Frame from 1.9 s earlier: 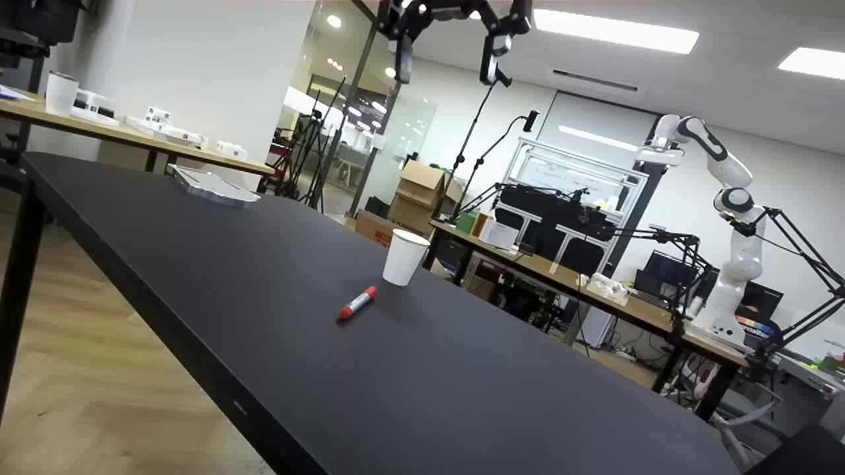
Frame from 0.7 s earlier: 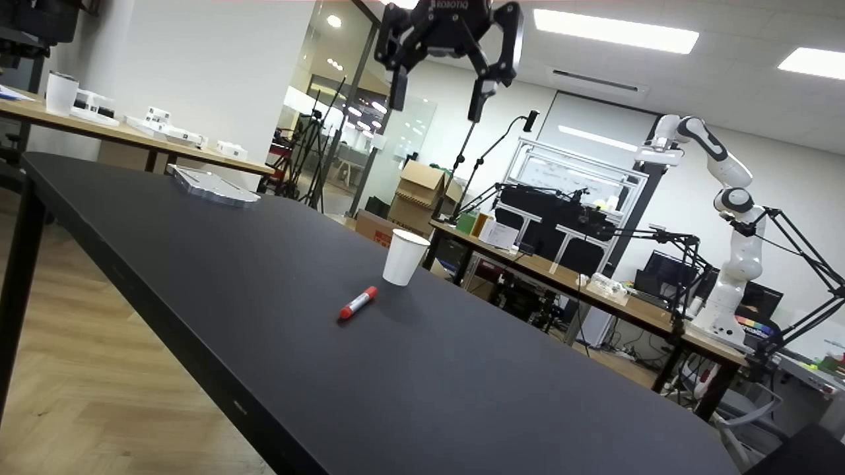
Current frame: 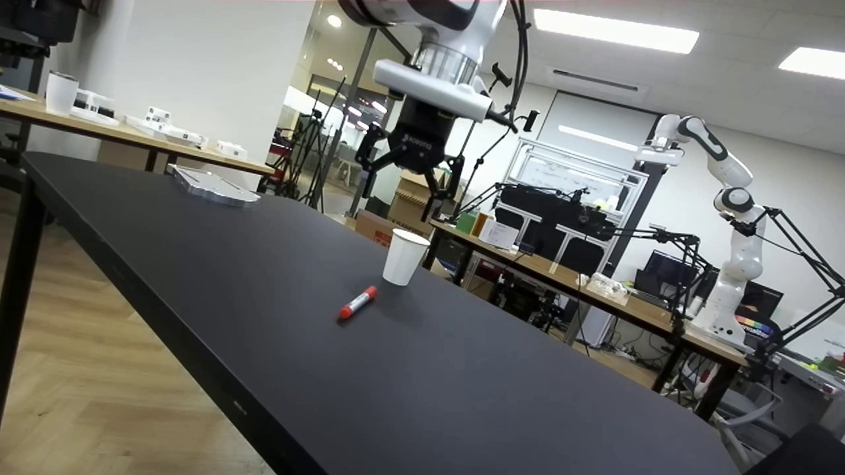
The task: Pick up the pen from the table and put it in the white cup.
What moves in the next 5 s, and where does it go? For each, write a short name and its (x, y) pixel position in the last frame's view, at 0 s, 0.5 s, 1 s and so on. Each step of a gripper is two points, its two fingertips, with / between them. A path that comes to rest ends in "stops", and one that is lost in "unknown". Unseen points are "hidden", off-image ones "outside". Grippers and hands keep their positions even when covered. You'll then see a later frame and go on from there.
red and white marker pen: (358, 303) (358, 303) (358, 303) (358, 303) (358, 303) (356, 303) (359, 290) (366, 267) (388, 225) (401, 192) (422, 189)
gripper: (422, 220)/(369, 199) (424, 224)/(372, 204) (429, 244)/(378, 226) (405, 282)/(357, 264) (395, 299)/(350, 280) (377, 311)/(349, 298) (350, 302)/(342, 297) (364, 272)/(358, 265) (384, 228)/(382, 221) (393, 192)/(394, 185) (417, 184)/(419, 178)

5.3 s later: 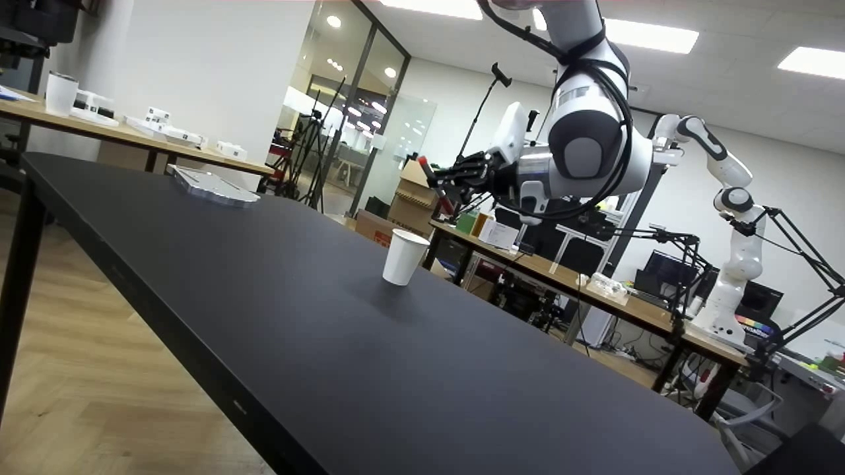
red and white marker pen: (436, 186) (438, 183) (438, 183) (432, 185) (423, 189) (416, 197) (415, 204) (410, 206) (409, 210) (408, 216) (404, 230)
gripper: (428, 184)/(432, 179) (431, 183)/(434, 177) (431, 182)/(435, 177) (429, 184)/(432, 178) (415, 189)/(419, 183) (406, 194)/(411, 189) (407, 201)/(412, 197) (403, 201)/(408, 198) (401, 208)/(407, 205) stops

